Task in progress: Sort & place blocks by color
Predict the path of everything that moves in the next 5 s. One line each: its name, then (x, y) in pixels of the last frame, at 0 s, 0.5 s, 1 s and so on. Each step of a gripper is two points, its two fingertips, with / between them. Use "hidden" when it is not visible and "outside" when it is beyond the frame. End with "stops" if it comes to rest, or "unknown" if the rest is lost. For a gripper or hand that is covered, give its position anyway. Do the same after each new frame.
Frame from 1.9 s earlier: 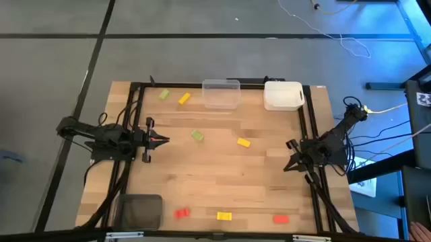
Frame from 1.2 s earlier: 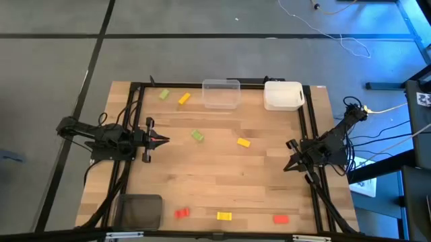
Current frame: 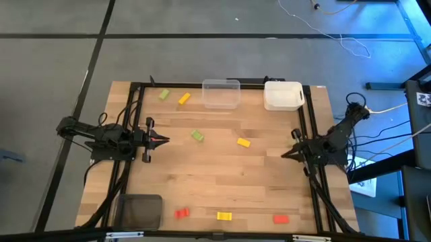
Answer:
robot's left gripper: (169, 140)/(169, 141) (169, 140)/(169, 141) (169, 140)/(169, 141) (168, 132)/(168, 133) (165, 127)/(165, 128) stops
robot's right gripper: (282, 156)/(282, 156) (286, 149)/(286, 149) (292, 145)/(293, 142) (284, 141)/(289, 137) (256, 140)/(259, 134) (244, 147)/(244, 141) stops

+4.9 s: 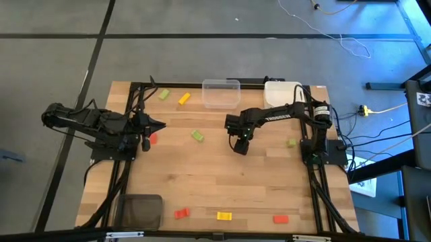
robot's left gripper: (167, 125)/(167, 126) (167, 125)/(167, 126) (167, 125)/(167, 126) (165, 115)/(166, 117) (172, 113)/(173, 114) (173, 110)/(174, 111) (174, 111)/(174, 112) (172, 109)/(173, 110) (172, 109)/(173, 109) (175, 107)/(176, 109) (175, 104)/(175, 105)
robot's right gripper: (242, 146)/(243, 141) (240, 141)/(242, 137) (237, 135)/(239, 131) (228, 103)/(230, 98) (229, 94)/(231, 91) (229, 101)/(232, 96) (227, 97)/(230, 92) (226, 95)/(228, 90) (237, 125)/(238, 118) (237, 139)/(239, 132) (240, 140)/(241, 131)

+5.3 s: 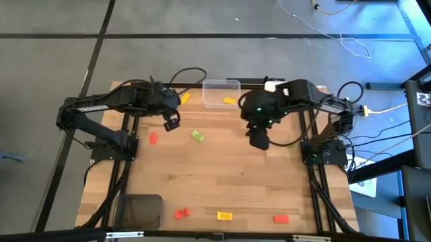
robot's left gripper: (176, 104)/(177, 107) (183, 125)/(184, 128) (185, 126)/(186, 129) (185, 130)/(186, 133) (187, 129)/(187, 132) (190, 128)/(190, 132) (195, 132)/(196, 138) (200, 129)/(200, 142) (202, 125)/(199, 139) (203, 132)/(198, 144) (201, 133)/(195, 144)
robot's right gripper: (247, 136)/(248, 128) (273, 129)/(274, 122) (282, 137)/(283, 130) (277, 141)/(279, 136) (276, 142)/(278, 136) (276, 142)/(278, 136) stops

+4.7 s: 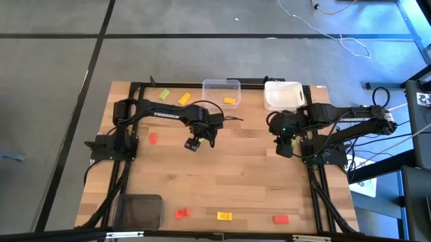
robot's left gripper: (202, 131)/(197, 143) (203, 132)/(198, 143) (202, 133)/(198, 144) (203, 133)/(199, 145) (201, 137)/(199, 142) (198, 139)/(196, 144) (193, 141)/(192, 146) (177, 161)/(177, 167) (157, 186)/(158, 192) (141, 191)/(142, 197) (145, 199)/(147, 204)
robot's right gripper: (274, 142)/(275, 136) (273, 142)/(274, 136) (273, 142)/(274, 136) (271, 142)/(271, 135) (271, 142)/(272, 135) (271, 142)/(272, 135) (265, 141)/(265, 134) (258, 140)/(258, 133) (253, 138)/(253, 131) (250, 137)/(249, 130) (250, 137)/(249, 130)

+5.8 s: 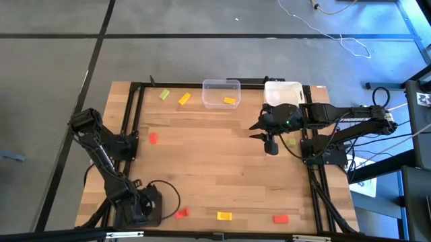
robot's left gripper: (146, 204)/(148, 211) (151, 204)/(154, 211) (156, 165)/(163, 168) (151, 145)/(159, 145) (148, 141)/(156, 140) (148, 138)/(155, 136) (147, 138)/(154, 136) (147, 137)/(153, 135) (145, 138)/(151, 137) (143, 140)/(150, 139) (144, 140)/(149, 140)

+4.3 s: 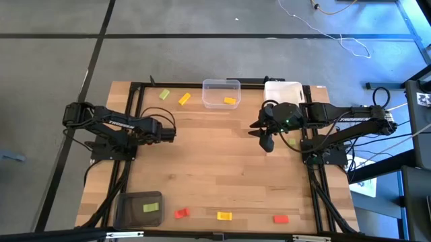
robot's left gripper: (144, 139)/(150, 139) (143, 140)/(150, 139) (153, 140)/(154, 140) (169, 142)/(169, 142) (168, 137)/(170, 138) (164, 139)/(168, 139) (165, 138)/(168, 137) (160, 139)/(164, 138) (158, 138)/(162, 138) stops

